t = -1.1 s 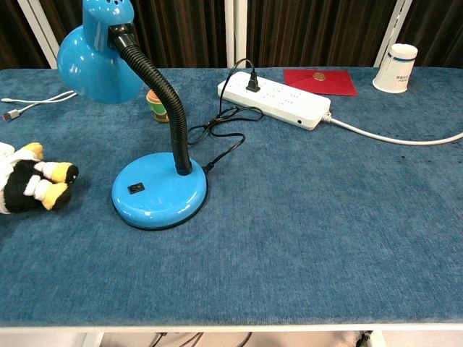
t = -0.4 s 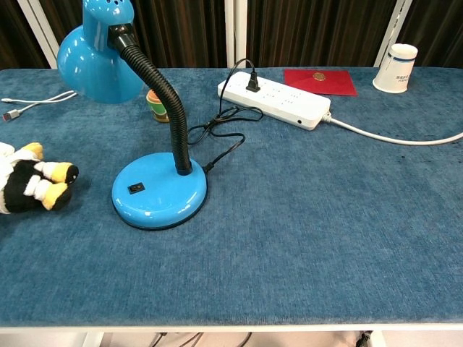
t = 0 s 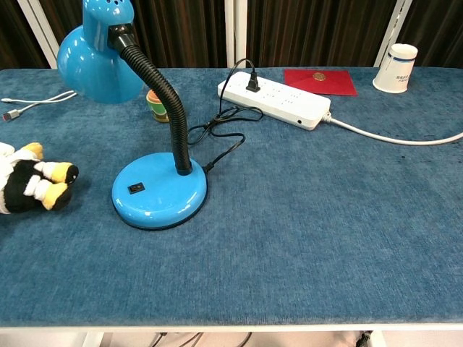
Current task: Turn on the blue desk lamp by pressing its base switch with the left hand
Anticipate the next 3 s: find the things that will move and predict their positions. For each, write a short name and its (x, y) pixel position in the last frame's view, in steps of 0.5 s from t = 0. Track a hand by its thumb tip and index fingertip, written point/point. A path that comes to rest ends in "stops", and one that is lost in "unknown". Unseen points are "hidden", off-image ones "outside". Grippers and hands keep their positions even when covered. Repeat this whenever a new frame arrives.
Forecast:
left robot hand: outside outside (32, 215)/(86, 152) (65, 231)/(118, 176) (78, 235)/(131, 184) (78, 231)/(130, 182) (71, 206)/(119, 150)

